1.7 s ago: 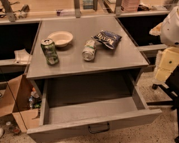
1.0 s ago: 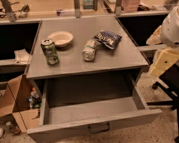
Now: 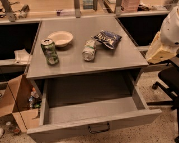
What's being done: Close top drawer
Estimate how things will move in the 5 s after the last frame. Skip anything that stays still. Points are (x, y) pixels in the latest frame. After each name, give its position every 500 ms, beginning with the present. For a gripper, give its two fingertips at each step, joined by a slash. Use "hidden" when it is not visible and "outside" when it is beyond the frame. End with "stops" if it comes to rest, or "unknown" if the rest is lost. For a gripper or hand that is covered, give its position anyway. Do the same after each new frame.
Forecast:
robot gripper: (146, 57)/(147, 60) (149, 61)/(150, 64) (154, 68)/(155, 71) (159, 76)/(160, 79) (160, 82)/(161, 85) (161, 88)/(162, 91) (160, 98)/(160, 101) (158, 104)/(159, 108) (155, 110)/(156, 114) (151, 117)/(152, 120) (147, 118)/(148, 122)

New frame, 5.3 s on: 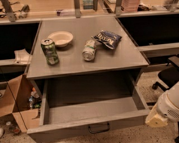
gray top drawer: (92, 106) (92, 106) (92, 106) (91, 104) (91, 103) (91, 102) (90, 99) (89, 94) (89, 93) (89, 92) (88, 90)
robot gripper: (145, 120)/(146, 123) (146, 122)/(147, 125) (145, 124)/(146, 127) (141, 120)/(142, 124) (137, 117)/(138, 120) (133, 114)/(133, 117) (128, 112)/(129, 115) (121, 105)/(122, 108) (120, 102)/(120, 105) (120, 102)/(121, 104) (117, 99)/(117, 101)

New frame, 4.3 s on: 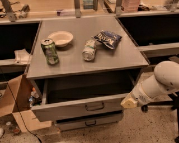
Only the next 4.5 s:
gray top drawer: (89, 93) (88, 91) (88, 89) (87, 88) (87, 86) (87, 85) (87, 85) (86, 84) stops
robot gripper: (121, 103)/(122, 105) (118, 100)/(119, 102) (115, 97)/(115, 99) (113, 94)/(114, 97) (115, 93)/(116, 95) (116, 91)/(117, 93) (116, 89)/(117, 92) (116, 88)/(117, 90) (114, 87)/(115, 89) (113, 87)/(114, 89)

